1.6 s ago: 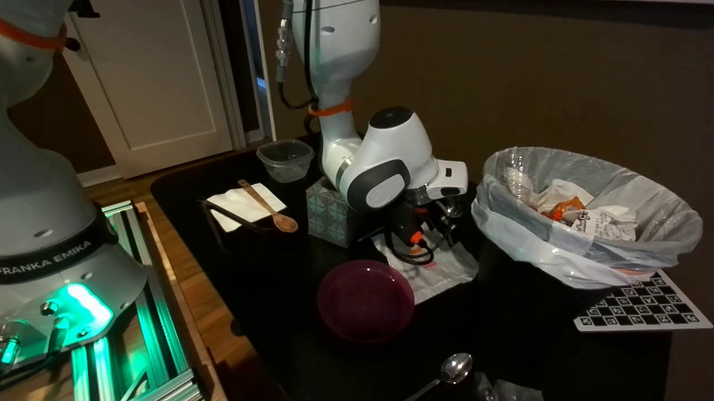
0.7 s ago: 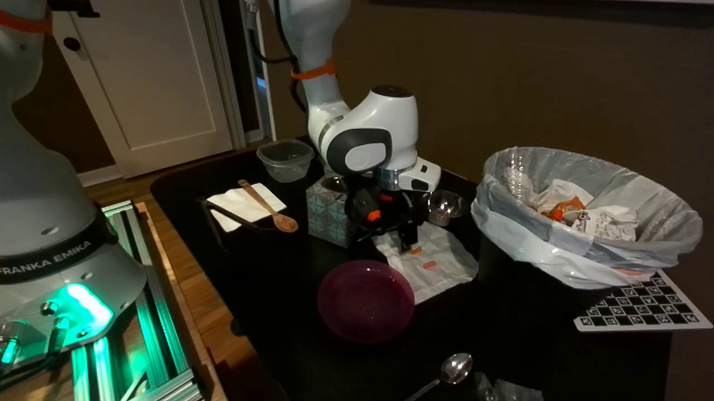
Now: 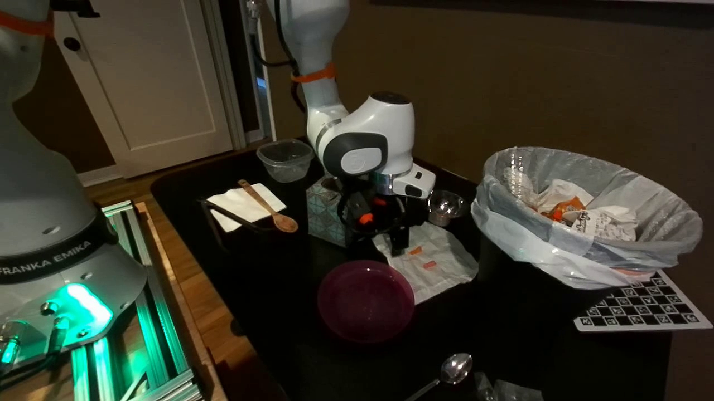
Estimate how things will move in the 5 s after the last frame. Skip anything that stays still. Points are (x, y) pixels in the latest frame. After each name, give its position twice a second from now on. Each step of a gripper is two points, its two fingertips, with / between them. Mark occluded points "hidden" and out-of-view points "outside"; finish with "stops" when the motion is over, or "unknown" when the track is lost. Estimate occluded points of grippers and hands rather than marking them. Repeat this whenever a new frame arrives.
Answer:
white paper wrapper with orange print: (428, 260) (429, 258) (429, 255) (427, 252) (425, 251) (430, 255) (434, 259) (436, 263) (438, 266) stops
gripper: (397, 252)/(383, 230) (393, 256)/(380, 235) (391, 248)/(387, 241) (390, 243)/(390, 242) (390, 230)/(390, 230) (408, 230)/(408, 230) (424, 233)/(424, 233) (433, 249)/(433, 249) (439, 267)/(436, 264) (449, 275)/(433, 257) (445, 285)/(423, 260)

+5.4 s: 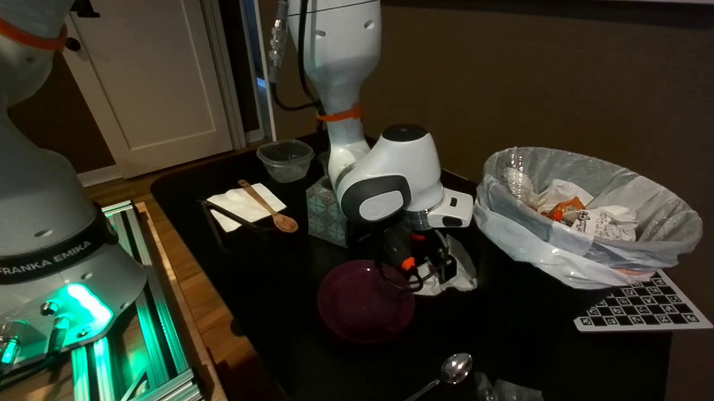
white paper wrapper with orange print: (442, 267) (442, 258) (441, 244) (441, 222) (447, 171) (481, 112) (540, 116) (584, 160) (584, 164) (581, 165) (579, 168)
gripper: (444, 279)/(429, 262) (443, 271)/(438, 265) (441, 257)/(438, 254) (433, 225)/(430, 222) (428, 182)/(425, 180) (467, 113)/(463, 112) (543, 109)/(537, 108) (572, 161)/(566, 159) (609, 171)/(577, 158) (625, 171)/(570, 150) (646, 159)/(587, 139)

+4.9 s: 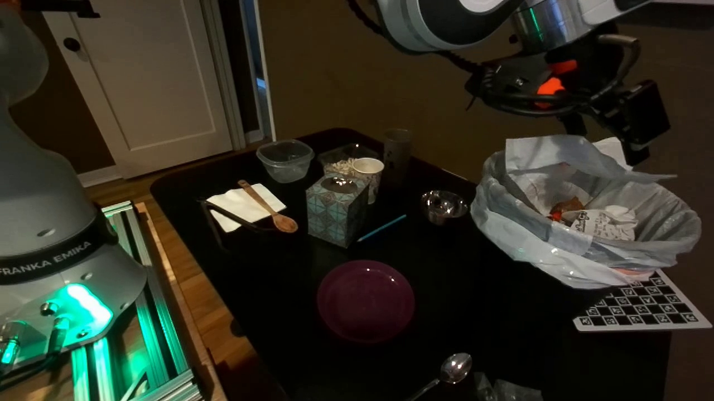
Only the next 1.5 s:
white paper wrapper with orange print: (579, 166) (582, 184) (584, 201) (586, 213)
gripper: (638, 159)/(581, 139) (653, 161)/(594, 139) (617, 161)/(571, 136) (611, 130)/(561, 108)

